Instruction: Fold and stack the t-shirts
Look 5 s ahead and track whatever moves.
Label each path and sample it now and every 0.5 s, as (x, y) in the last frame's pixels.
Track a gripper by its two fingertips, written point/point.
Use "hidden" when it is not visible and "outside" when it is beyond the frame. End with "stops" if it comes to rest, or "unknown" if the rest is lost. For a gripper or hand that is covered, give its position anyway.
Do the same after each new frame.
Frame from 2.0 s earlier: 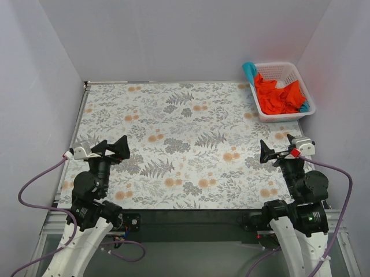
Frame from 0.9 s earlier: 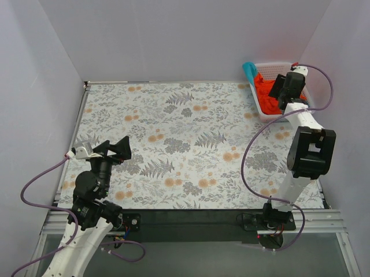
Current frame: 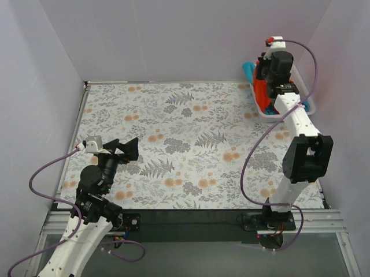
orange t-shirt: (267, 91) (167, 79) (163, 122) (173, 147) (176, 155) (172, 141) (172, 146) (172, 148) (172, 148) (171, 143) (164, 122)
robot's left gripper: (118, 138)/(137, 137) (117, 138)/(135, 137) (121, 139)/(139, 137) (140, 161)/(156, 154) (150, 169)/(163, 162) (168, 130)/(169, 130) (154, 107)/(171, 103) (147, 160)/(164, 154) (148, 180)/(165, 172) (156, 175)/(158, 174) (165, 103)/(166, 103)
robot's right gripper: (257, 67)/(257, 67) (196, 40)/(196, 40) (205, 133)/(214, 129) (204, 154)/(215, 148) (210, 159)/(219, 155) (204, 154)/(204, 154) (172, 162)/(180, 155) (202, 163)/(210, 158) (193, 159)/(201, 154) (195, 156)/(197, 154) (195, 148)/(203, 143)

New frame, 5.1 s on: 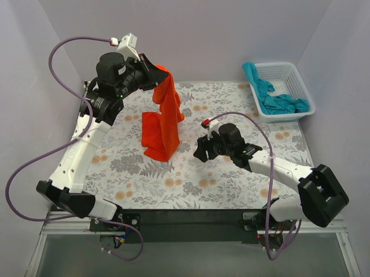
orange t-shirt: (162, 118) (162, 117) (161, 116) (161, 116) (166, 100) (161, 137) (169, 156) stops
robot's left gripper: (167, 73)/(168, 73) (165, 68)/(166, 68) (160, 64)/(161, 64) (125, 62)/(127, 62) (102, 55)/(103, 55) (103, 81)/(105, 80) (130, 121)/(142, 116) (145, 143)/(155, 137) (147, 153)/(153, 149) (149, 153)/(153, 151) (150, 152)/(155, 150)
robot's right gripper: (193, 154)/(201, 148) (174, 164)/(184, 156) (161, 156)/(171, 151) (188, 142)/(188, 142) (227, 103)/(227, 103) (229, 113)/(229, 113) (218, 119)/(226, 115) (222, 130)/(236, 124) (223, 143)/(237, 137) stops

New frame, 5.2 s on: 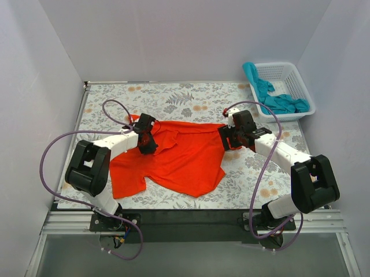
orange t-shirt: (169, 156) (169, 156) (169, 156) (169, 156) (169, 156) (169, 155) (169, 134) (164, 115) (155, 116) (178, 162) (181, 157)
robot's left gripper: (152, 152)/(153, 152) (149, 127)/(150, 126) (147, 123)/(148, 123) (146, 122)/(147, 121) (146, 122)/(147, 121) (145, 120)/(146, 120) (119, 73)/(120, 72) (67, 41)/(69, 40) (37, 56)/(39, 56) (126, 92)/(128, 92) (137, 99)/(138, 99)
robot's right gripper: (224, 145)/(238, 140) (233, 142)/(245, 140) (233, 147)/(241, 145) (233, 146)/(241, 143) (233, 145)/(238, 142) (240, 142)/(241, 142) (238, 105)/(238, 105) (275, 71)/(275, 71) (283, 91)/(283, 91) (247, 115)/(247, 115) (245, 109)/(245, 109)

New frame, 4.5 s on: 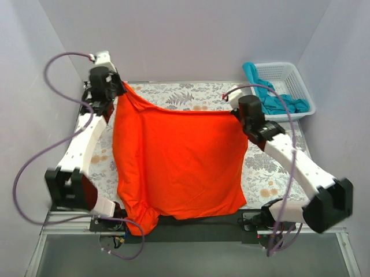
orange t-shirt: (177, 163) (181, 157) (184, 152) (185, 156) (185, 159) stops
robot's left gripper: (120, 81)/(121, 81) (137, 102)/(138, 102) (135, 101)/(136, 101) (132, 114)/(133, 113) (134, 133)/(135, 133) (137, 146)/(138, 145) (141, 144)/(142, 143) (143, 145)/(144, 144) (146, 150)/(147, 149) (134, 158)/(144, 143) (129, 141)/(139, 131)
robot's right gripper: (250, 111)/(250, 111) (244, 111)/(244, 111) (246, 106)/(246, 106) (249, 111)/(249, 111) (251, 123)/(251, 123) (250, 130)/(250, 130) (249, 132)/(250, 132) (249, 133)/(250, 133) (248, 134)/(250, 133) (240, 132)/(252, 127) (238, 128)/(248, 125)

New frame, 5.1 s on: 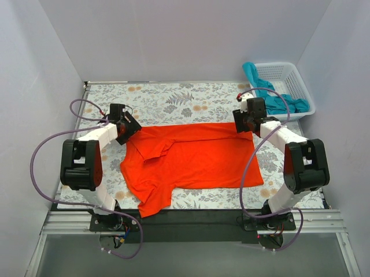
robot's left gripper: (128, 139)/(139, 130) (127, 129)/(135, 123) (128, 132)/(135, 127) (127, 133)/(133, 128) (127, 132)/(128, 131) (120, 133)/(125, 128) (114, 124)/(128, 113) (158, 145)/(172, 147) (158, 155)/(164, 158) (160, 151)/(165, 154) (160, 150)/(163, 152)
robot's right gripper: (237, 127)/(247, 125) (238, 124)/(245, 123) (239, 126)/(245, 125) (239, 125)/(244, 125) (241, 125)/(245, 124) (239, 121)/(244, 121) (224, 113)/(231, 112) (209, 140)/(215, 137) (220, 149)/(227, 146) stops

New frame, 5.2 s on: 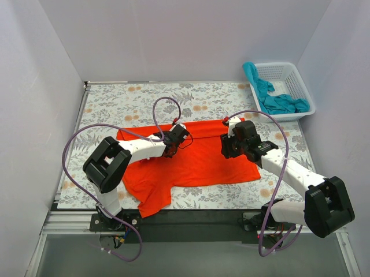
orange t-shirt: (182, 159) (182, 159) (182, 159) (182, 159) (182, 159) (182, 159) (181, 158) (180, 151) (179, 145) stops
robot's left gripper: (161, 150)/(162, 151) (167, 150)/(168, 150) (172, 149)/(173, 150) (164, 147)/(177, 150) (115, 130)/(123, 123) (123, 133)/(126, 130) (121, 134)/(121, 133) (122, 122)/(124, 120) (115, 116)/(126, 106) (137, 138)/(144, 131) (138, 147)/(146, 136)
robot's right gripper: (222, 152)/(228, 149) (222, 152)/(228, 149) (221, 152)/(228, 149) (223, 151)/(230, 149) (233, 128)/(240, 127) (234, 125)/(240, 125) (236, 124)/(240, 124) (235, 115)/(239, 116) (233, 106)/(239, 107) (186, 121)/(191, 120) (163, 127)/(166, 127)

